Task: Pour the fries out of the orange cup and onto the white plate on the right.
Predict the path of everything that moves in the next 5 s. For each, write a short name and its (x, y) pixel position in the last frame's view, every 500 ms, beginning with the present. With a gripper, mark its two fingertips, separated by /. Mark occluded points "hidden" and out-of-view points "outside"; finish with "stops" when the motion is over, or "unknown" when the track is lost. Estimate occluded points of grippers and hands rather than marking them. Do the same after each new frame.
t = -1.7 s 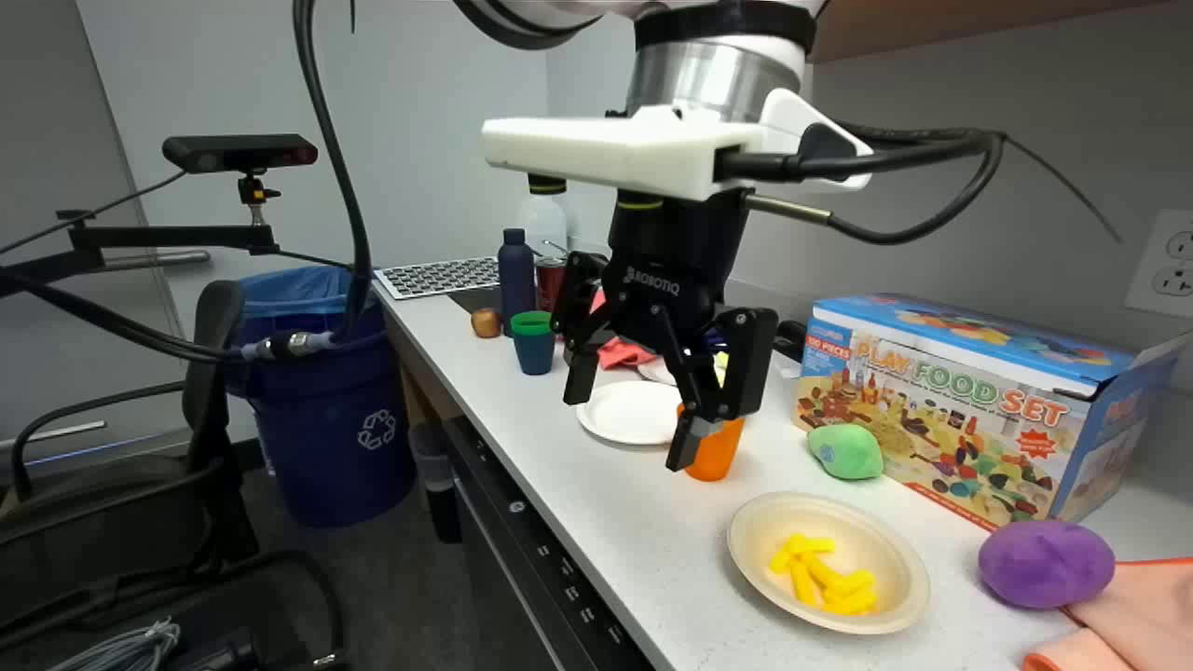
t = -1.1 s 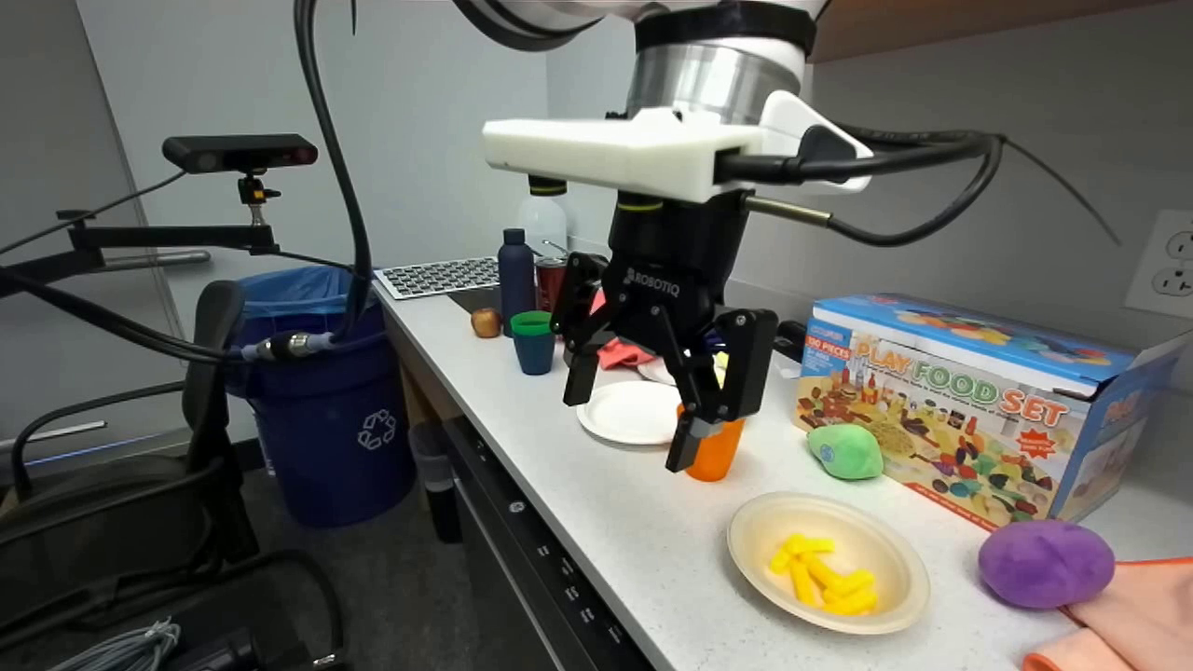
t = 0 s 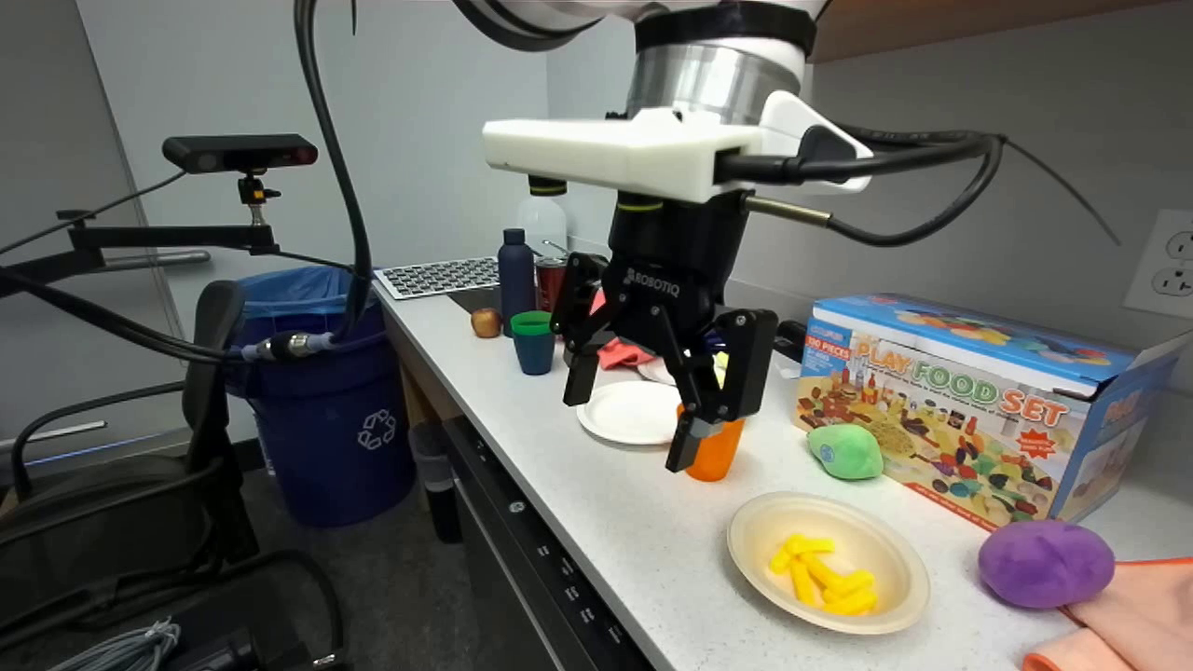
gripper: (679, 467)/(582, 409) (679, 467)/(582, 409) (678, 461)/(584, 405) (664, 417)/(587, 374) (648, 406)/(580, 372) (664, 403)/(596, 370) (690, 395)/(629, 365) (703, 411)/(645, 384) (710, 425)/(651, 399) (695, 411)/(665, 398) (694, 401)/(692, 400)

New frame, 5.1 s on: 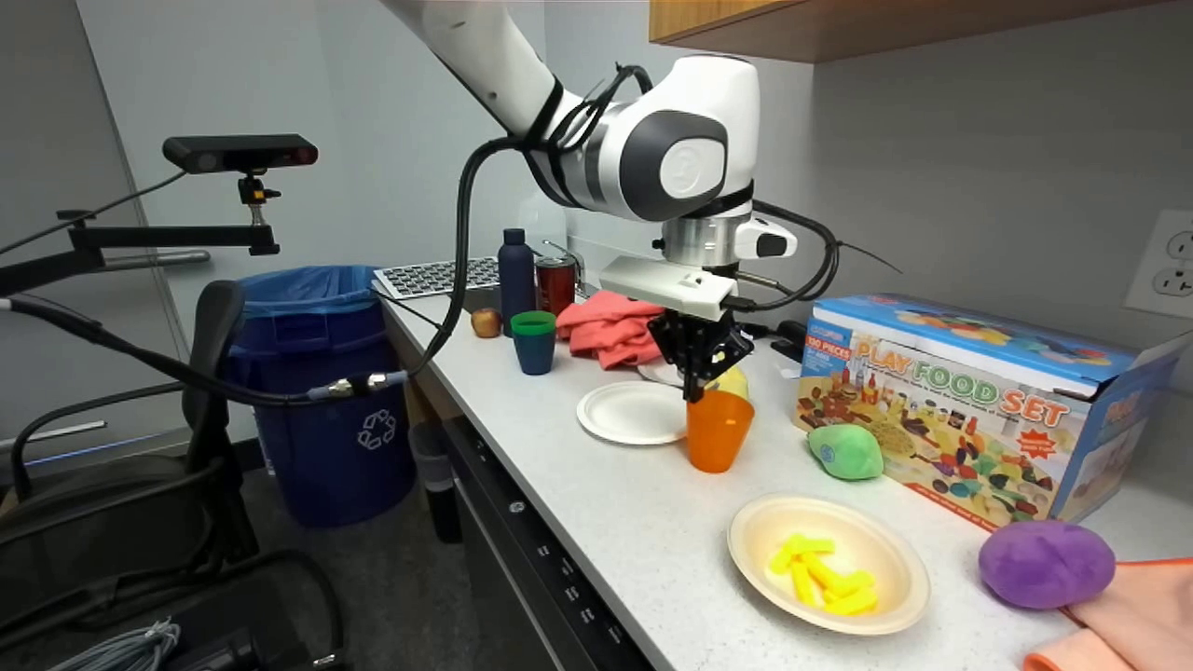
orange plastic cup: (718, 429) (727, 427) (736, 425) (747, 426) (754, 431) (732, 423) (717, 423) (716, 423) (720, 426) (726, 431) (716, 423)
yellow toy fries: hidden hidden hidden (749, 442) (756, 448) (733, 441) (719, 440) (718, 440) (721, 445) (726, 452) (712, 443)
gripper: (696, 400)/(693, 399) (700, 394)/(697, 393) (707, 366)/(705, 365) (743, 390)/(740, 387) (743, 390)/(740, 387) (723, 384)/(720, 381) (708, 381)/(706, 379) (707, 382)/(705, 380) (707, 383)/(705, 381) (721, 392)/(718, 389) (724, 387)/(723, 383)

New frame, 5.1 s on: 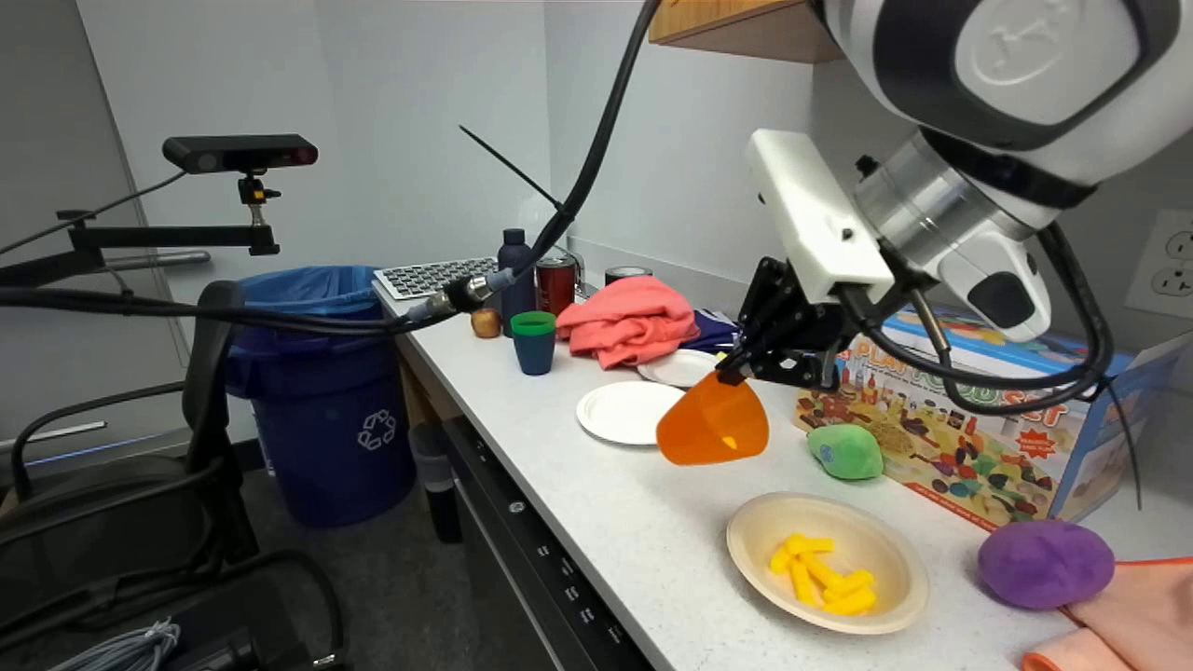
orange plastic cup: (714, 421) (745, 416) (744, 417) (762, 405) (795, 393) (828, 389) (826, 387) (804, 393) (783, 404) (751, 413) (734, 444)
yellow toy fries: (708, 442) (736, 435) (734, 434) (750, 419) (788, 410) (842, 435) (853, 526) (848, 572) stops
gripper: (727, 386)/(726, 383) (767, 386)/(767, 382) (773, 390)/(774, 387) (791, 392)/(793, 389) (838, 373)/(841, 370) (878, 390)/(881, 387) (884, 401)/(888, 398) (854, 383)/(858, 381) (836, 400)/(839, 396) (786, 387)/(787, 383) (753, 415)/(753, 412)

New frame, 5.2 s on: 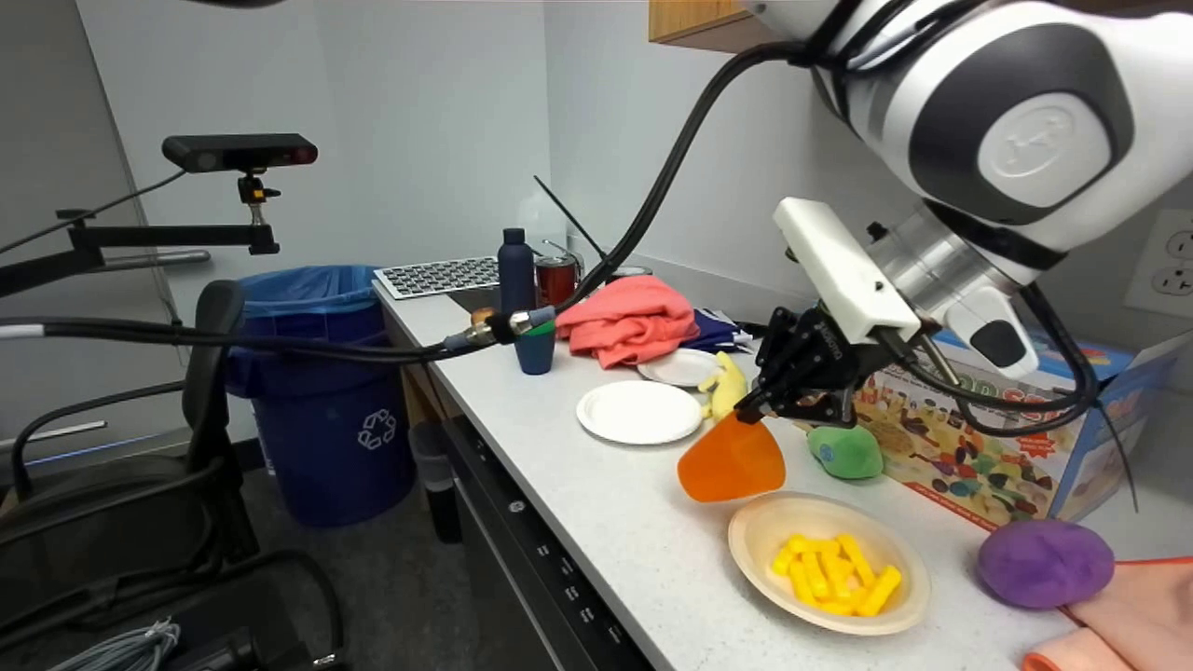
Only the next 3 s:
orange plastic cup: (731, 460) (686, 463) (673, 469) (689, 468) (694, 466) (686, 467) (684, 468)
gripper: (744, 425)/(743, 422) (686, 425)/(684, 423) (647, 435)/(644, 433) (671, 433)/(668, 432) (667, 433)/(664, 432) (668, 440)/(645, 431) (678, 452)/(617, 427)

